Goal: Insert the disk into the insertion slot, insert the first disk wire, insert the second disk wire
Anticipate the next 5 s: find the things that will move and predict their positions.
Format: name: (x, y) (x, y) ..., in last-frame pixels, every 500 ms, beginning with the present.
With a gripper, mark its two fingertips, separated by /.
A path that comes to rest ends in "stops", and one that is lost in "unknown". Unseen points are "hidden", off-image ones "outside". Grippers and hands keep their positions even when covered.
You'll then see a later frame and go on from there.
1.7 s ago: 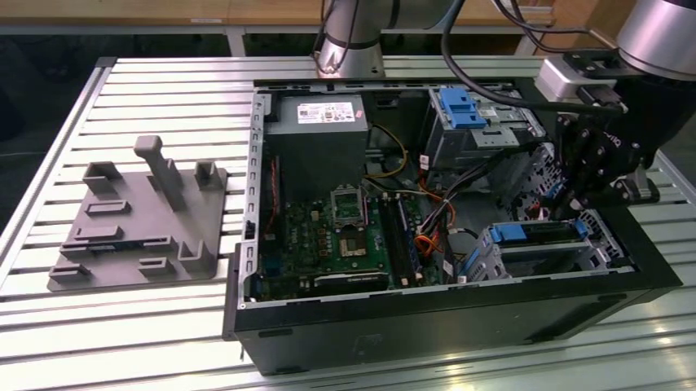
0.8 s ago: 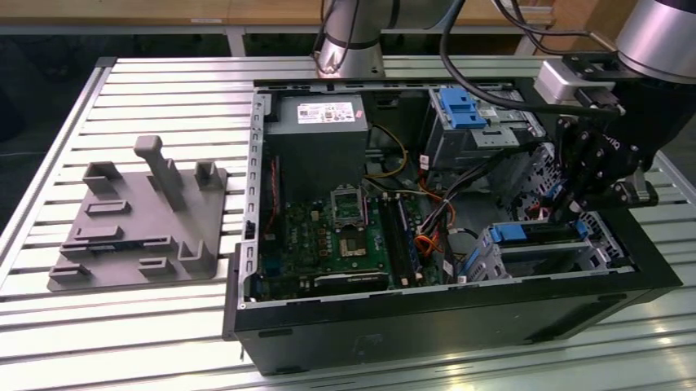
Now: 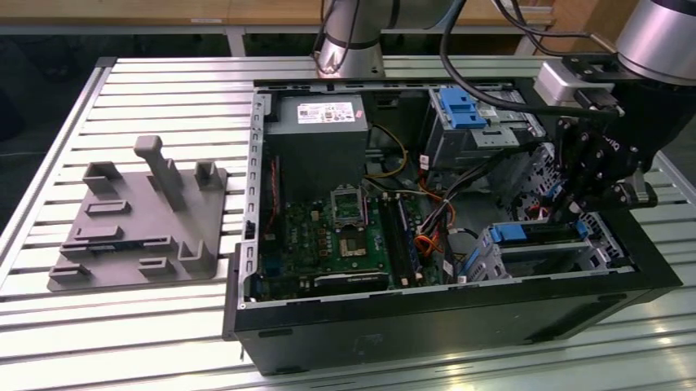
gripper: (559, 216)/(562, 221) (559, 217)/(562, 221) (559, 217)/(562, 221) (559, 218)/(561, 222) (558, 218)/(561, 223) (557, 220)/(560, 224) (557, 220)/(560, 224) (556, 221)/(559, 225) (556, 223)/(559, 227) (555, 216)/(564, 229) (563, 198)/(576, 216)

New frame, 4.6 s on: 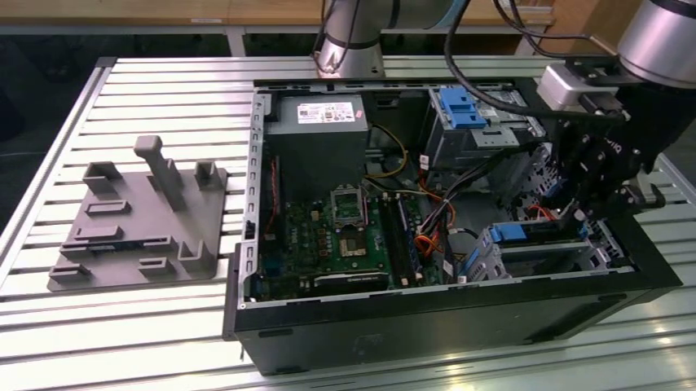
gripper: (555, 211)/(567, 229) (566, 195)/(578, 213) (567, 193)/(580, 211) (567, 193)/(580, 211) (567, 193)/(580, 211) (567, 193)/(581, 211) (563, 192)/(576, 209) (555, 181)/(568, 197) (554, 187)/(568, 202) (553, 192)/(568, 206) (546, 193)/(560, 207)

